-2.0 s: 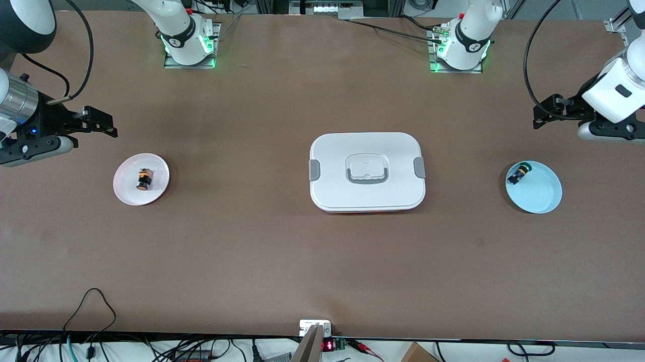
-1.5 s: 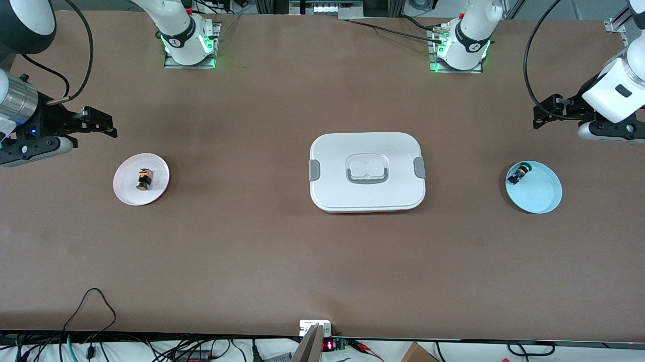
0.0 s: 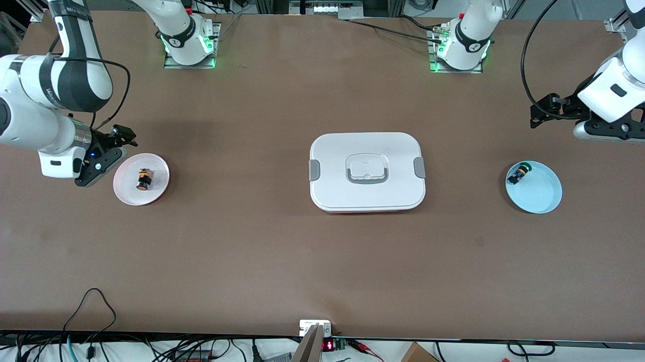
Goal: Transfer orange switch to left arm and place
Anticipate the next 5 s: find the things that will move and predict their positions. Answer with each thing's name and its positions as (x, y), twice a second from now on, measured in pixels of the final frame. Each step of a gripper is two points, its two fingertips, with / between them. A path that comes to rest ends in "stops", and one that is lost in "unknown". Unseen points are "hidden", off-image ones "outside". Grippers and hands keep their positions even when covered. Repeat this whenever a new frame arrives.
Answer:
robot's right gripper: (108, 165)/(132, 145) (114, 177)/(133, 155) (123, 187)/(134, 162) (131, 189)/(138, 164) (133, 189)/(140, 164) (136, 191)/(143, 166) (137, 190)/(143, 166) (138, 190)/(144, 166) (140, 189)/(146, 167) stops

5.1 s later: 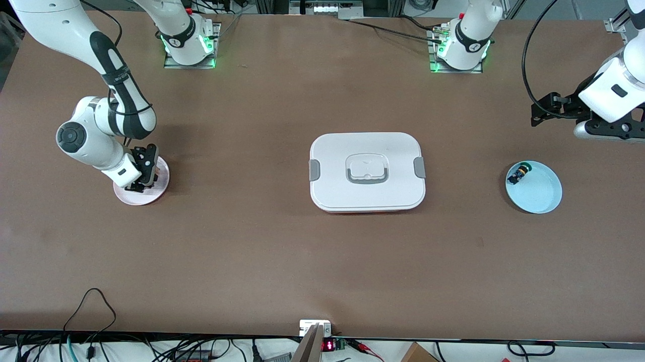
orange and black switch: (150, 176) (171, 171) (222, 160) (273, 146) (326, 127) (381, 113) (406, 113) stops
robot's left gripper: (534, 123)/(575, 126) (534, 123)/(575, 125) (533, 122)/(574, 124) (534, 121)/(574, 124) (514, 108)/(551, 113) (483, 90)/(504, 101) (462, 95)/(464, 105) (447, 114)/(444, 120) (417, 111)/(417, 119) (402, 111)/(401, 117) (402, 113)/(401, 116)
robot's right gripper: (147, 187)/(151, 168) (168, 182)/(169, 161) (223, 172)/(223, 149) (278, 156)/(276, 131) (330, 139)/(326, 111) (384, 126)/(385, 95) (408, 128)/(412, 95) stops

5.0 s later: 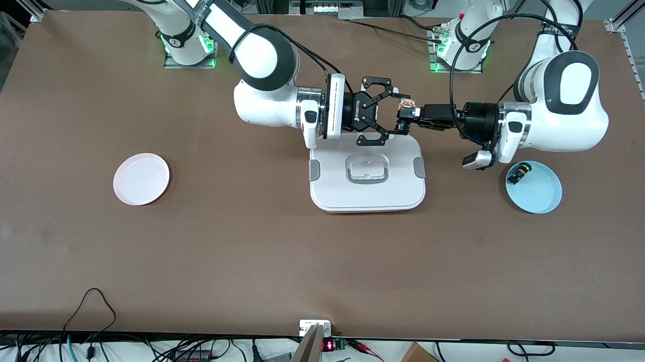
orange and black switch: (405, 115) (407, 116) (419, 123) (454, 141) (500, 165) (533, 186) (540, 198) stops
robot's left gripper: (402, 113)/(401, 116) (403, 113)/(402, 117) (413, 119)/(416, 124) (448, 139)/(455, 144) (495, 155)/(503, 162) (536, 177)/(541, 185) (542, 193)/(545, 203) (538, 193)/(541, 204) (547, 183)/(554, 210) (553, 154)/(567, 182) (542, 132)/(573, 152)
robot's right gripper: (407, 131)/(411, 99) (401, 139)/(406, 98) (384, 153)/(388, 110) (335, 163)/(329, 119) (260, 155)/(245, 115) (221, 149)/(205, 109) (178, 127)/(170, 82) (135, 92)/(149, 49) (98, 111)/(127, 77) (94, 132)/(129, 108) (77, 109)/(118, 102)

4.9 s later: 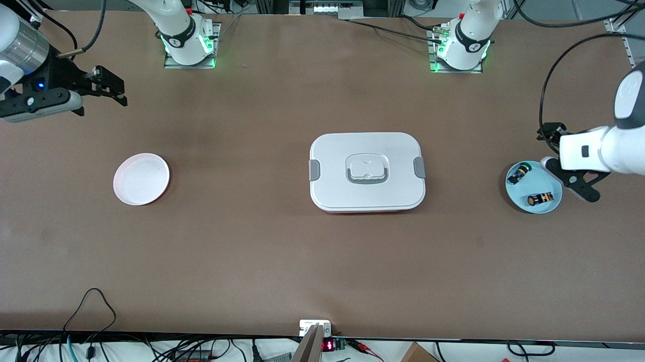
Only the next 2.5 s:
robot's left gripper: (541, 137)/(569, 159) (549, 126)/(589, 137) (548, 141)/(588, 140) (543, 127)/(582, 125) stops
robot's right gripper: (82, 112)/(122, 103) (63, 109)/(106, 103) (66, 113)/(108, 107) stops

